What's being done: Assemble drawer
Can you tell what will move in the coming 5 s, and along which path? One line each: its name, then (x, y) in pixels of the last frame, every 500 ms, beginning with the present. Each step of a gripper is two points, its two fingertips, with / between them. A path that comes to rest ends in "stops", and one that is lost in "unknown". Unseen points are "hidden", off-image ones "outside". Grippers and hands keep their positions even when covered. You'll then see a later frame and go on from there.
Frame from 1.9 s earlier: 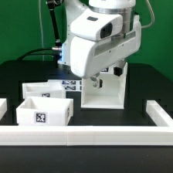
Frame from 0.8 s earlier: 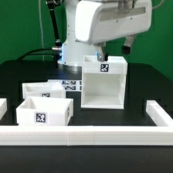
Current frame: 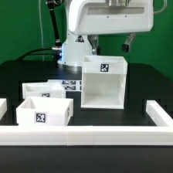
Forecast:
white drawer housing: (104, 82) (104, 82) (104, 82) (104, 82) (101, 82) (99, 83) (99, 84) (98, 90) (106, 95) (111, 99) (109, 97)
gripper: (99, 54)/(123, 52) (99, 55)/(125, 52) (102, 57)/(127, 56) (107, 63)/(131, 62) (111, 64)/(127, 63) (118, 64)/(120, 64) (118, 64)/(120, 64) (119, 70)/(120, 70) (129, 76)/(131, 76) (135, 78)/(137, 78) (136, 78)/(137, 78)

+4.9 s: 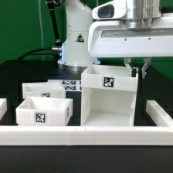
white drawer housing: (109, 98) (109, 95) (122, 94) (129, 96) (137, 98) (138, 99) (139, 100) stops
gripper: (136, 78)/(138, 78) (131, 78)/(132, 78) (136, 78)/(137, 79) (136, 80)/(137, 80) (145, 83)/(145, 83) (148, 86)/(149, 86) (148, 86)/(150, 87) (143, 83)/(157, 89) (136, 51)/(162, 52) (134, 49)/(161, 49) (112, 48)/(144, 47)

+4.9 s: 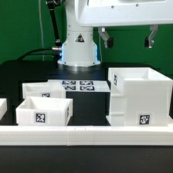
white drawer with knob: (44, 113) (44, 113) (44, 113) (44, 113) (44, 113) (44, 113) (44, 113) (44, 113) (44, 113) (41, 113) (39, 112)
gripper: (112, 48)/(144, 47) (102, 49)/(134, 46) (60, 58)/(91, 56) (57, 59)/(88, 57) (53, 82)/(83, 83) (52, 95)/(82, 95) (50, 102)/(79, 103) (50, 110)/(79, 112) (50, 113)/(78, 115) (58, 113)/(67, 114) (61, 113)/(63, 113)

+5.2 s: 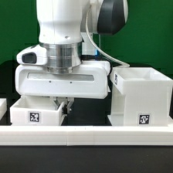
white drawer with knob: (39, 112) (40, 104) (42, 108) (49, 109) (56, 110) (62, 111) (70, 112) (77, 113) (82, 115) (90, 116) (93, 116)
gripper: (61, 113)/(63, 113) (62, 105)/(64, 105) (61, 105)/(62, 104) (60, 103)/(61, 102) (58, 103)/(59, 102) (56, 103)/(56, 102) (59, 106)/(58, 105) (62, 108)/(62, 107) (73, 110)/(73, 109) (78, 111)/(78, 110) (80, 111)/(80, 110)

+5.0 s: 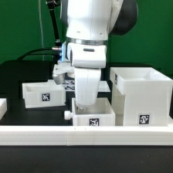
white drawer with knob: (93, 116) (101, 117) (99, 117) (100, 117) (100, 117) (101, 117) (101, 117) (102, 117) (104, 117) (107, 118) (107, 117)
gripper: (80, 111)/(80, 110) (86, 111)/(86, 110) (86, 111)/(86, 110) (87, 112)/(87, 111) (90, 112)/(90, 112) (90, 112)/(90, 112) (90, 111)/(90, 111) (91, 112)/(90, 111) (90, 112)/(90, 111) (93, 113)/(93, 112) (94, 113)/(93, 109)

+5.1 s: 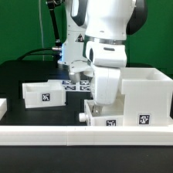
white drawer with knob: (107, 117) (107, 117) (107, 117) (108, 117) (110, 117) (112, 117) (115, 117) (120, 117) (124, 117) (130, 117) (130, 117)
gripper: (97, 112)/(94, 105) (94, 95)/(91, 87) (72, 99)/(69, 89) (72, 115)/(70, 103) (80, 116)/(78, 104) (80, 116)/(81, 104) (81, 116)/(79, 103) (91, 119)/(87, 105) (104, 119)/(98, 105) (103, 119)/(97, 105) (87, 120)/(83, 107)

